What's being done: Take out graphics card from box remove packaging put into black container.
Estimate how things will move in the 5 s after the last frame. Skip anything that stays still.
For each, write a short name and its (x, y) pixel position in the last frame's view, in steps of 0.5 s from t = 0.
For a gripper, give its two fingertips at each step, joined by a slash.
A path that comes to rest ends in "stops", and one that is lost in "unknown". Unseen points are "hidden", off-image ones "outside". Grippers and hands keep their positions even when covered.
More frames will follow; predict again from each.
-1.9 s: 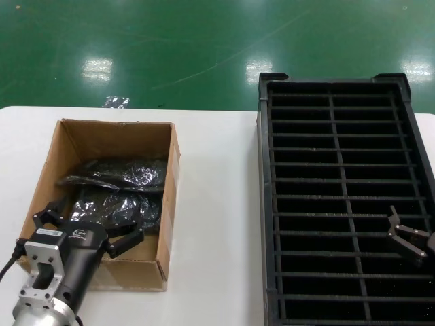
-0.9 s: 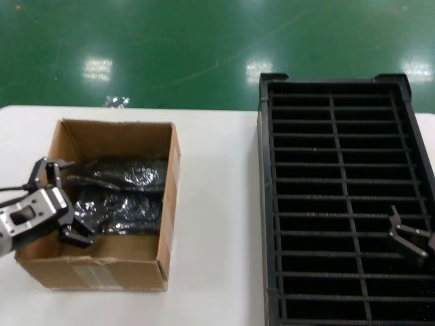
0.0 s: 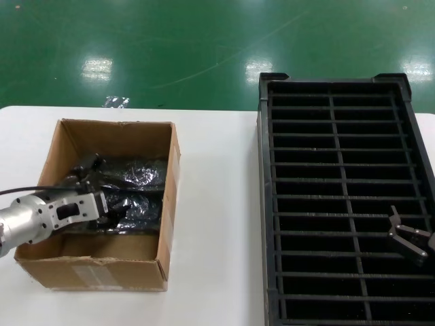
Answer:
gray anti-static bag: (116, 175) (116, 175) (114, 175) (111, 166) (104, 148) (121, 144) (170, 171) (189, 180) stops
graphics card: (112, 176) (112, 176) (111, 175) (107, 168) (98, 151) (114, 146) (165, 173) (184, 182) stops
robot's left gripper: (112, 155)/(124, 201) (117, 168)/(120, 196) (113, 179)/(114, 188) (109, 159)/(110, 163) (86, 118)/(87, 122) (105, 123)/(106, 127) (176, 157)/(176, 161) (184, 158)/(185, 162) stops
robot's right gripper: (390, 208)/outside (390, 208)/outside (390, 208)/outside (390, 208)/outside (390, 208)/outside (390, 208)/outside (390, 208)/outside (384, 206)/outside (320, 229)/(382, 198) (293, 233)/(339, 197) (282, 209)/(310, 186)

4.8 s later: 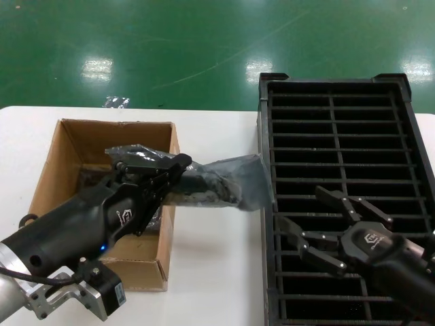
robot's right gripper: (284, 223)/(320, 192) (276, 189)/(292, 175) (279, 191)/(285, 186) (258, 204)/(260, 202) (262, 200)/(264, 198) (274, 185)/(277, 183) (257, 196)/(260, 193) (255, 198)/(257, 195) (277, 178)/(279, 176) (265, 184)/(268, 182) (259, 192)/(262, 189)

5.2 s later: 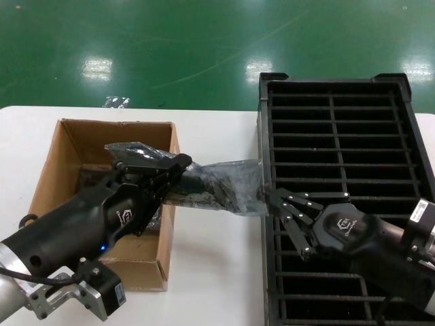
gray anti-static bag: (188, 181) (188, 182) (188, 181) (188, 182) (188, 182) (187, 181) (186, 178) (185, 179) (185, 181) (190, 183) (202, 185)
graphics card: (184, 183) (184, 184) (184, 183) (184, 183) (184, 184) (184, 183) (184, 180) (185, 180) (186, 184) (194, 186) (213, 189)
robot's right gripper: (260, 195)/(262, 192) (264, 198)/(267, 195) (248, 205)/(250, 202) (248, 197)/(250, 194) (245, 192)/(246, 190) (241, 207)/(242, 204) (237, 201)/(239, 197) (228, 197)/(238, 185) (216, 205)/(230, 190) (225, 194)/(231, 187) (261, 181)/(265, 176)

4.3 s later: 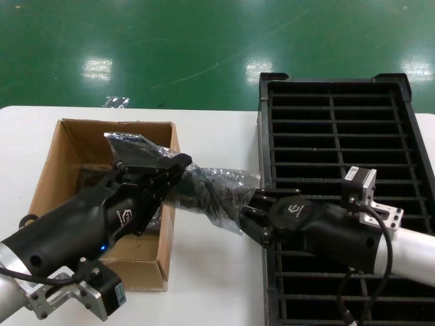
gray anti-static bag: (185, 183) (197, 185) (207, 186) (208, 184) (209, 183) (208, 176) (208, 168) (207, 160) stops
graphics card: (187, 185) (206, 188) (221, 189) (223, 185) (224, 181) (269, 184) (325, 190) (381, 195) (365, 211) (349, 227) (333, 243)
robot's right gripper: (216, 203)/(226, 192) (247, 184)/(251, 179) (261, 182)/(266, 177) (230, 187)/(235, 182) (256, 166)/(261, 159) (298, 149)/(303, 143) (390, 132)/(396, 125) (423, 178)/(429, 170) (420, 183)/(425, 175) (382, 240)/(383, 231) (346, 234)/(346, 225)

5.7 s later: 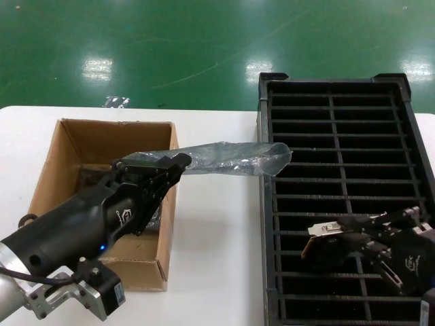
graphics card: (333, 243) (332, 241) (332, 241) (331, 246) (331, 249) (337, 249) (340, 250) (341, 249) (340, 248) (339, 237) (340, 232)
black slotted container: (351, 206) (351, 207) (351, 206) (352, 206) (352, 207) (351, 204) (352, 196) (351, 196) (350, 200) stops
robot's right gripper: (343, 235)/(343, 227) (339, 237)/(339, 230) (340, 233)/(340, 225) (338, 247)/(338, 240) (336, 254)/(336, 247) (345, 258)/(345, 251) (350, 259)/(350, 252) (350, 257)/(350, 249) (352, 247)/(352, 240) (349, 232)/(349, 224) (359, 232)/(359, 224)

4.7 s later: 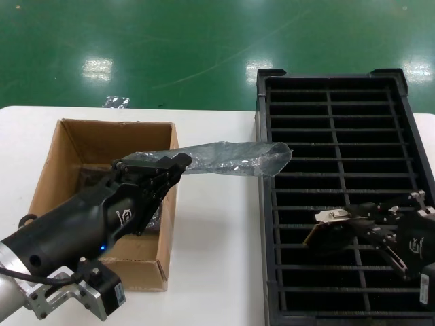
gray anti-static bag: (207, 160) (207, 160) (207, 160) (207, 160) (207, 160) (207, 160) (207, 160) (207, 160) (207, 160) (220, 141) (239, 176)
graphics card: (338, 230) (340, 233) (341, 235) (338, 234) (341, 235) (332, 238) (332, 244) (330, 257) stops
robot's left gripper: (184, 158)/(185, 162) (184, 158)/(185, 162) (184, 158)/(185, 162) (184, 158)/(185, 162) (184, 158)/(185, 162) (184, 158)/(185, 162) (184, 158)/(185, 162) (184, 158)/(185, 162) (184, 158)/(185, 162) (187, 139)/(189, 143) (207, 178)/(210, 181)
robot's right gripper: (351, 226)/(351, 219) (358, 235)/(358, 227) (350, 235)/(351, 227) (349, 226)/(349, 218) (352, 226)/(353, 218) (341, 229)/(341, 222) (345, 231)/(345, 224) (336, 252)/(336, 239) (350, 247)/(352, 213) (354, 261)/(358, 202) (359, 272)/(364, 194)

